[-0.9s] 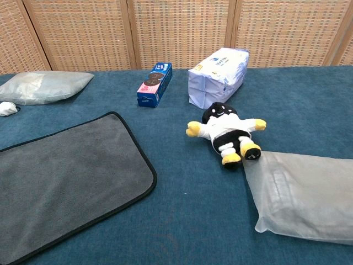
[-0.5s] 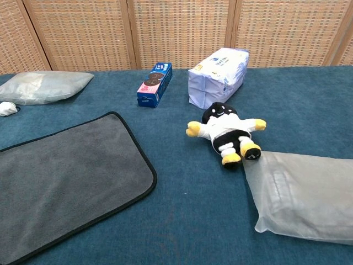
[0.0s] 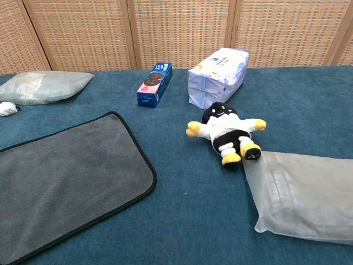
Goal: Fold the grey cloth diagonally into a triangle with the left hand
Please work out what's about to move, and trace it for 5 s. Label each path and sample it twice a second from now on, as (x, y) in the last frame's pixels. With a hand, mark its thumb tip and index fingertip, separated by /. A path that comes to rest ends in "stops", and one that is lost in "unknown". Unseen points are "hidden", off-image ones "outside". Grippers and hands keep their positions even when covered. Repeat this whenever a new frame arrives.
left robot hand: outside outside outside outside (0, 264)/(28, 195) (0, 264)/(40, 198) (2, 259)/(47, 197) (9, 250)/(51, 195) (14, 243)/(54, 193) (17, 236)/(32, 215) (23, 226)/(23, 220)

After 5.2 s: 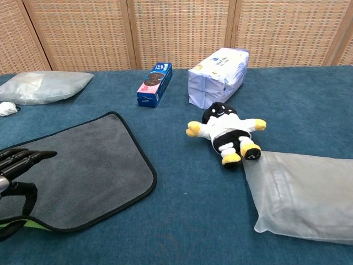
grey cloth with green underside: (65, 174) (73, 165) (81, 157) (86, 152) (90, 150) (91, 149) (91, 148) (91, 146) (92, 150) stops
left robot hand: (26, 221)/(25, 216) (54, 170)/(56, 160) (77, 137)/(81, 128) (97, 126)/(101, 117) (107, 119)/(111, 112) (106, 120)/(109, 113) (104, 117)/(108, 110) (103, 114)/(107, 106) (100, 108)/(121, 73) (89, 108)/(106, 68) (37, 101)/(37, 54)

